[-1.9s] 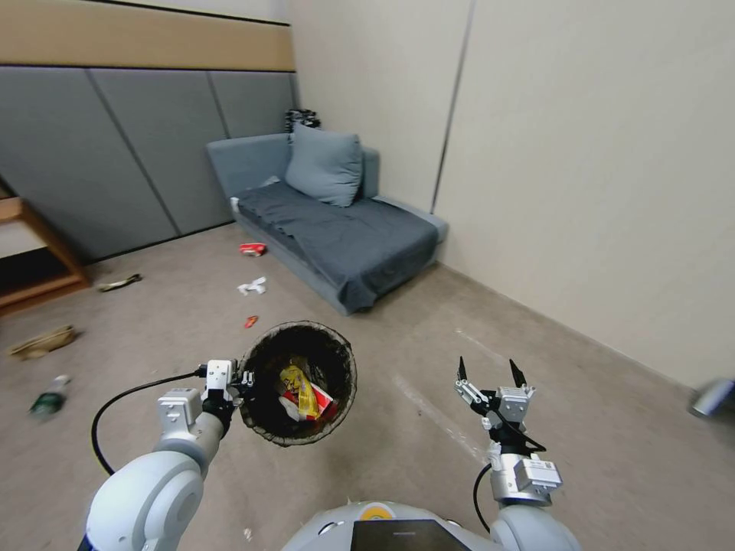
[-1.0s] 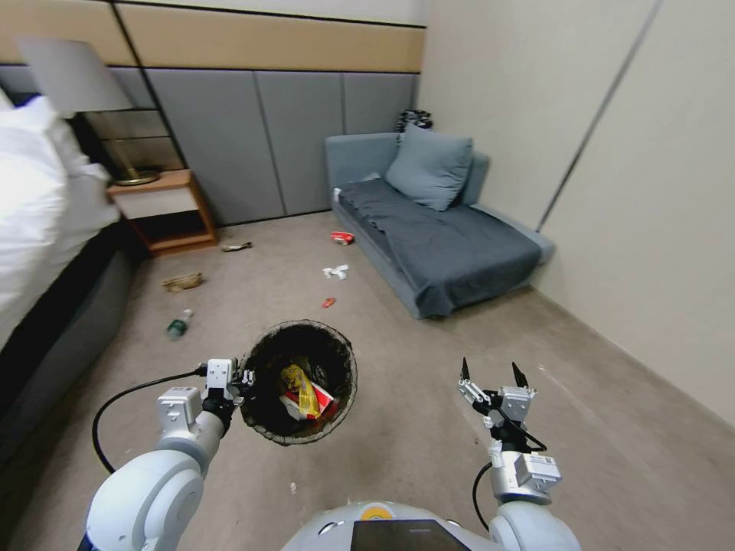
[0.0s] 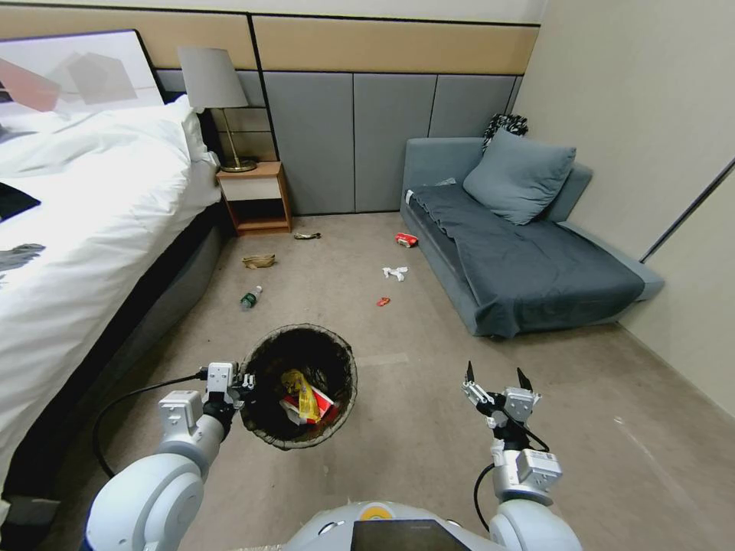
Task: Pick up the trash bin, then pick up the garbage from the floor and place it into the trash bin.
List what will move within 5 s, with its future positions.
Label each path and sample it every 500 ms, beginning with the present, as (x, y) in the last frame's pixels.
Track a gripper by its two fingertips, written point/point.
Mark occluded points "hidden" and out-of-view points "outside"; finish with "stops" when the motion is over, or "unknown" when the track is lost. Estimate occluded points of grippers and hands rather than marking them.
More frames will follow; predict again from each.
small red wrapper: (384, 302) (385, 316) (387, 344) (391, 371) (393, 385) stops
crumpled white tissue: (395, 273) (397, 284) (401, 304) (404, 324) (407, 334) stops
right gripper: (470, 360)/(518, 367) (470, 360)/(518, 367) (469, 362)/(517, 369) (467, 362)/(515, 369) (452, 368)/(496, 370) (429, 382)/(464, 376) (418, 394)/(447, 385) (400, 391)/(426, 384) (390, 388)/(413, 380) (385, 389)/(407, 380) (385, 390)/(405, 380)

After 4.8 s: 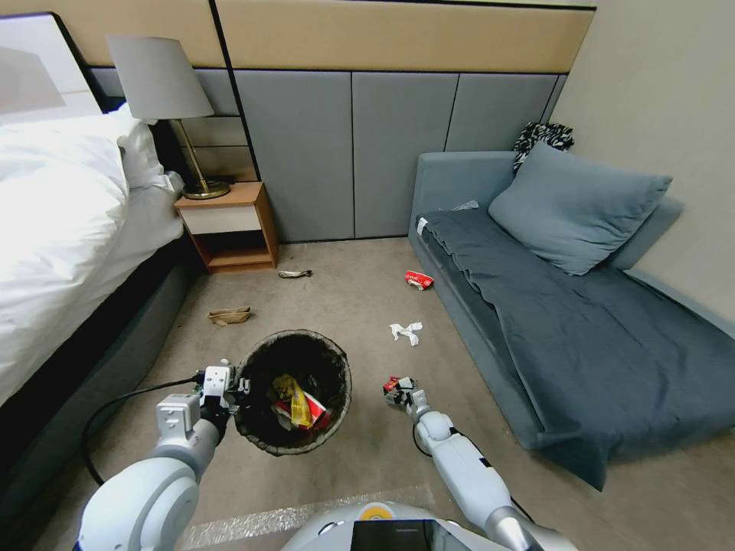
small red wrapper: (393, 383) (393, 383) (393, 383) (393, 383) (393, 383) (393, 383) (392, 383) (394, 382) (400, 376) (410, 350) (420, 315)
right gripper: (385, 391)/(405, 381) (385, 388)/(405, 379) (383, 384)/(404, 377) (381, 381)/(400, 376) (380, 382)/(400, 376) (380, 383)/(397, 379) (387, 385)/(393, 382) (390, 384)/(395, 381) (396, 378)/(400, 376) (403, 352)/(408, 350) (412, 316)/(416, 315)

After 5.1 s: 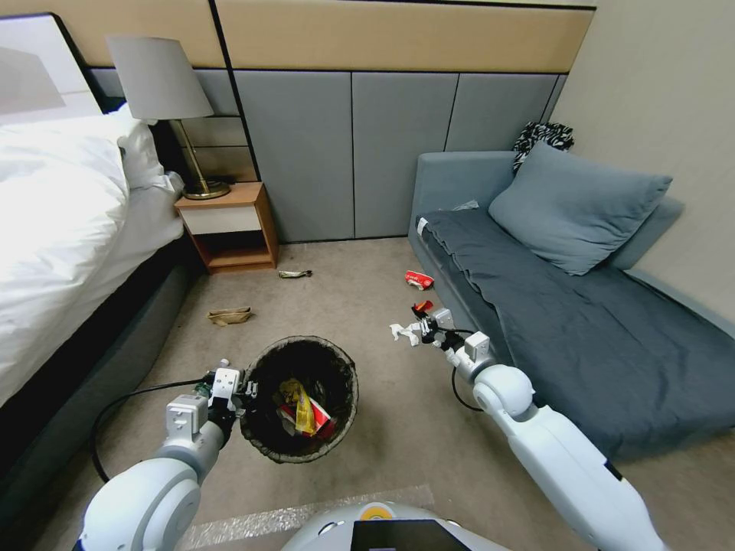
black trash bin: (299, 399) (300, 395) (301, 391) (302, 387) stops
small red wrapper: (423, 308) (385, 326) (348, 344) (311, 363) hidden hidden hidden hidden hidden hidden hidden
crumpled white tissue: (407, 333) (407, 333) (407, 333) (407, 333) (407, 333) (407, 333) (407, 333) (407, 333) (407, 333) (407, 336) (408, 349)
right gripper: (413, 309)/(418, 308) (378, 330)/(382, 328) (342, 351)/(346, 348) (307, 372)/(310, 368) (294, 383)/(311, 361) (301, 372)/(326, 337) (346, 337)/(377, 306) (400, 327)/(441, 311) (450, 335)/(497, 331) (471, 339)/(521, 340) (467, 341)/(518, 341)

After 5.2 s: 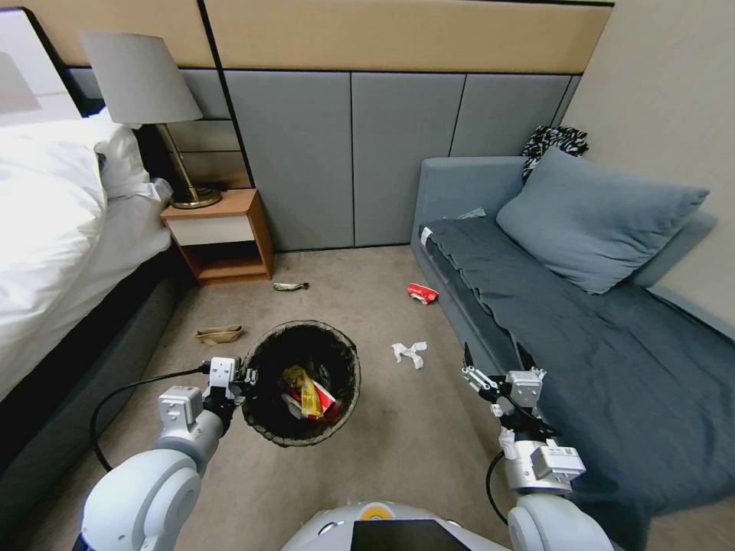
black trash bin: (301, 383) (301, 383) (301, 383) (300, 383) (297, 388) (292, 396) stops
crumpled white tissue: (409, 354) (412, 370) (415, 379) stops
left gripper: (249, 378)/(256, 379) (249, 378)/(256, 379) (249, 377)/(256, 378) (248, 376)/(255, 377) (245, 380)/(252, 381) (240, 389)/(247, 390) stops
right gripper: (465, 342)/(517, 342) (463, 343)/(513, 343) (454, 347)/(501, 347) (437, 355)/(476, 353) (410, 363)/(441, 359) (393, 368)/(419, 361) (390, 373)/(414, 364) (391, 375)/(413, 366) (397, 377)/(418, 368) (399, 380)/(419, 370) (400, 383)/(419, 372)

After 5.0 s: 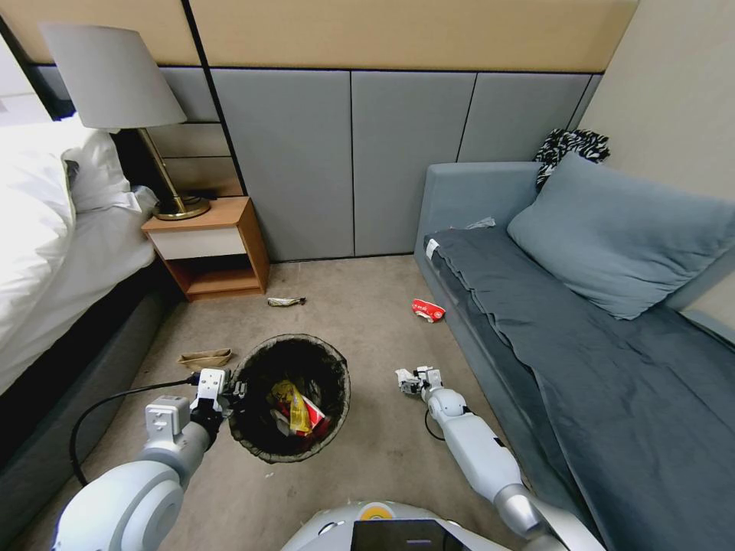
crumpled white tissue: (416, 382) (414, 382) (412, 381) (418, 361) (428, 322) (396, 302) (344, 330) (314, 360) (304, 385) (302, 398) (303, 401)
right gripper: (400, 383)/(419, 372) (404, 384)/(417, 375) (409, 383)/(413, 379) (419, 365)/(423, 361) (434, 328)/(438, 323) (405, 306)/(411, 300) (358, 331)/(363, 324) (327, 361)/(332, 354) (311, 384)/(316, 377) (303, 391)/(312, 378) (299, 389)/(316, 368)

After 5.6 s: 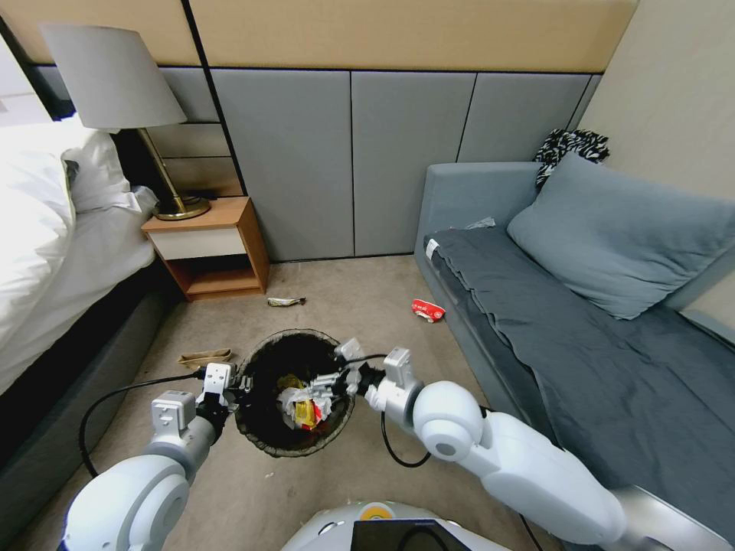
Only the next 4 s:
right gripper: (294, 387)/(320, 355) (328, 349)/(361, 323) (373, 318)/(412, 299) (437, 325)/(483, 317) (461, 342)/(510, 342) (465, 342)/(516, 344) (464, 343)/(514, 345) (462, 345)/(512, 347) (461, 347)/(509, 348)

